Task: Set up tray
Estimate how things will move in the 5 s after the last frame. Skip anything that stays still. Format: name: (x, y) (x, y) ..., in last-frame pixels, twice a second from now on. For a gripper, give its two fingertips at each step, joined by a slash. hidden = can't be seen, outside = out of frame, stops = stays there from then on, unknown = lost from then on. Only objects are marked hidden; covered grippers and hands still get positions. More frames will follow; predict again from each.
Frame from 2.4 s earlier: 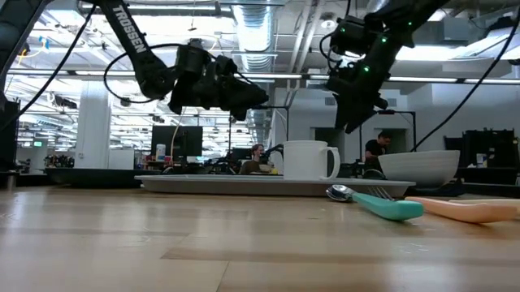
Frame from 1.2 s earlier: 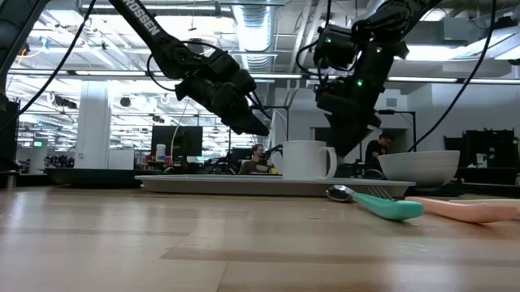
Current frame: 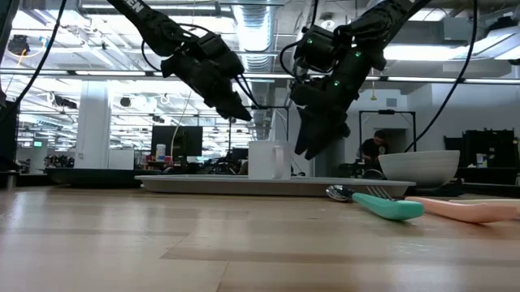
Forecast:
white mug: (270, 161) (264, 160) (261, 161) (261, 161) (242, 161) (218, 161) (209, 161) (209, 161) (209, 161) (214, 161) (219, 162)
robot's left gripper: (249, 117)/(247, 114) (249, 105)/(246, 101) (244, 95)/(241, 91) (242, 93)/(238, 88) (241, 94)/(238, 89) (241, 94)/(238, 89) (239, 96)/(236, 92) (220, 134)/(219, 131) (198, 145)/(197, 144) (196, 147)/(196, 148) (199, 145)/(201, 146)
robot's right gripper: (298, 154)/(306, 159) (279, 143)/(287, 148) (277, 138)/(284, 144) (292, 172)/(300, 174) (257, 156)/(264, 158) (237, 152)/(245, 155) (239, 157)/(247, 159) (274, 155)/(279, 153) stops

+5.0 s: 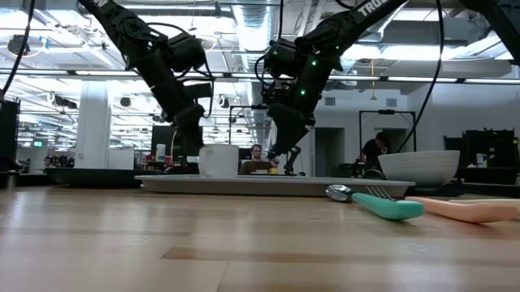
white mug: (219, 162) (220, 162) (220, 162) (219, 162) (219, 162) (230, 162) (233, 162) (233, 162) (233, 162) (230, 162) (226, 162)
robot's left gripper: (199, 145)/(201, 146) (208, 141)/(210, 141) (199, 147)/(200, 148) (188, 141)/(191, 144) (198, 148)/(199, 148) (195, 162)/(196, 165) (195, 163)/(196, 165) (208, 147)/(209, 148) (213, 83)/(214, 82) (218, 80)/(218, 77) (218, 80)/(218, 77)
robot's right gripper: (277, 155)/(282, 153) (277, 155)/(282, 154) (277, 155)/(282, 154) (276, 155)/(281, 154) (276, 155)/(281, 154) (276, 155)/(281, 154) (276, 155)/(281, 154) (275, 155)/(282, 154) (263, 150)/(270, 151) (259, 166)/(267, 165) (242, 150)/(249, 153)

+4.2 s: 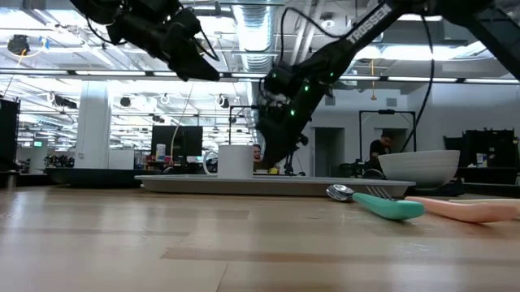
white mug: (233, 162) (228, 162) (224, 162) (222, 162) (222, 162) (222, 162) (224, 162) (233, 163) stops
robot's left gripper: (218, 78)/(218, 76) (218, 80)/(218, 77) (218, 80)/(217, 78) (224, 80)/(222, 77) (259, 112)/(261, 110) (256, 144)/(260, 144) (249, 154)/(253, 154) (251, 156)/(255, 156) (241, 130)/(244, 130) (213, 90)/(216, 88) (211, 85)/(213, 83)
robot's right gripper: (262, 166)/(270, 166) (253, 159)/(261, 160) (236, 145)/(244, 147) (238, 143)/(246, 146) (301, 123)/(310, 118) (318, 106)/(327, 103) (315, 109)/(325, 105) (315, 109)/(325, 105) (294, 140)/(302, 138) (270, 162)/(280, 160) (267, 159)/(274, 157)

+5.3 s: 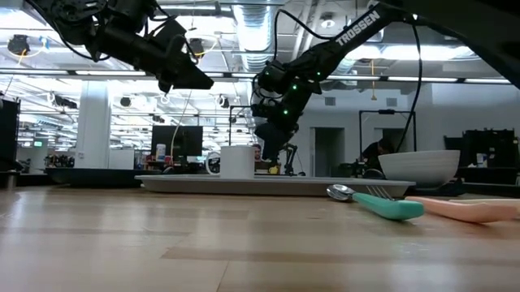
white mug: (235, 163) (231, 162) (226, 162) (225, 162) (225, 162) (225, 162) (225, 162) (225, 162) (225, 162) (225, 162) (221, 161)
robot's left gripper: (211, 87)/(213, 84) (211, 87)/(213, 85) (211, 87)/(213, 85) (211, 88)/(212, 86) (212, 89)/(213, 87) (231, 113)/(232, 111) (246, 137)/(249, 137) (230, 132)/(232, 134) (225, 136)/(226, 137) (226, 145)/(227, 147) (211, 149)/(211, 151)
robot's right gripper: (263, 159)/(266, 157) (254, 156)/(254, 154) (238, 143)/(239, 142) (246, 139)/(247, 136) (267, 154)/(269, 152) (290, 141)/(291, 139) (320, 129)/(321, 127) (327, 117)/(328, 115) stops

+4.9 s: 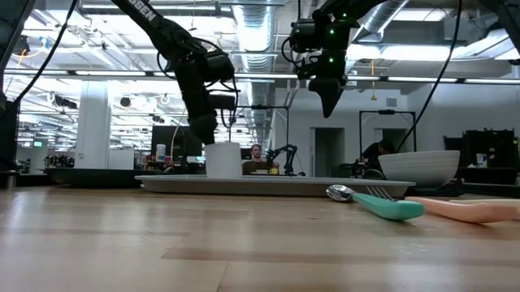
white mug: (223, 161) (210, 162) stops
robot's left gripper: (213, 149)/(213, 151) (205, 147)/(205, 150) (202, 146)/(203, 149) (193, 132)/(194, 132) (157, 129)/(159, 129) (129, 149)/(129, 150) (115, 158)/(114, 159) (109, 167)/(106, 168) (104, 178)/(102, 179) (107, 179)/(105, 181) (109, 175)/(109, 175)

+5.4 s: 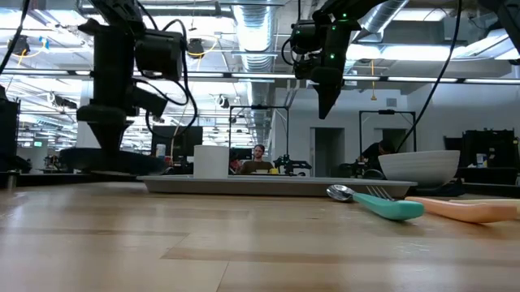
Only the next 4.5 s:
dark green plate: (113, 162) (150, 164) (188, 167) (212, 168) (215, 172) stops
robot's left gripper: (109, 160)/(109, 160) (140, 138)/(140, 138) (169, 139)/(169, 139) (177, 169)/(177, 169) (179, 169)/(174, 170) (181, 139)/(173, 139) (195, 91)/(191, 88) (190, 82)/(188, 80) stops
robot's right gripper: (321, 119)/(321, 119) (322, 119)/(322, 119) (338, 120)/(338, 121) (339, 120)/(339, 121) (340, 120)/(340, 121) (356, 118)/(356, 118) (374, 122)/(374, 123) (376, 126)/(377, 127) (387, 140)/(387, 141) (405, 150)/(405, 149)

